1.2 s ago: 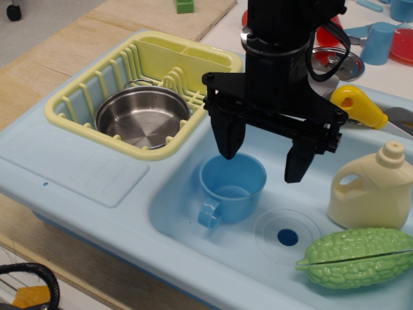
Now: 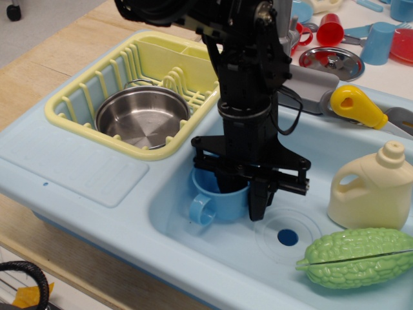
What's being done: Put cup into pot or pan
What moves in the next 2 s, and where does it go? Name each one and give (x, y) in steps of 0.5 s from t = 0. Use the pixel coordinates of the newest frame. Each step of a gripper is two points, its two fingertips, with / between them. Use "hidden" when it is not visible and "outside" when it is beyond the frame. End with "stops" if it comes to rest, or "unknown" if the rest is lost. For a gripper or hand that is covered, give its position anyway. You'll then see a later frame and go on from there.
blue plastic cup with handle: (223, 191) (219, 132) (198, 82) (156, 69) (143, 118)
black robot gripper: (231, 208)/(257, 220) (233, 151)/(256, 164) (215, 100)/(236, 114) (168, 68)/(190, 82) (146, 74)/(176, 85)

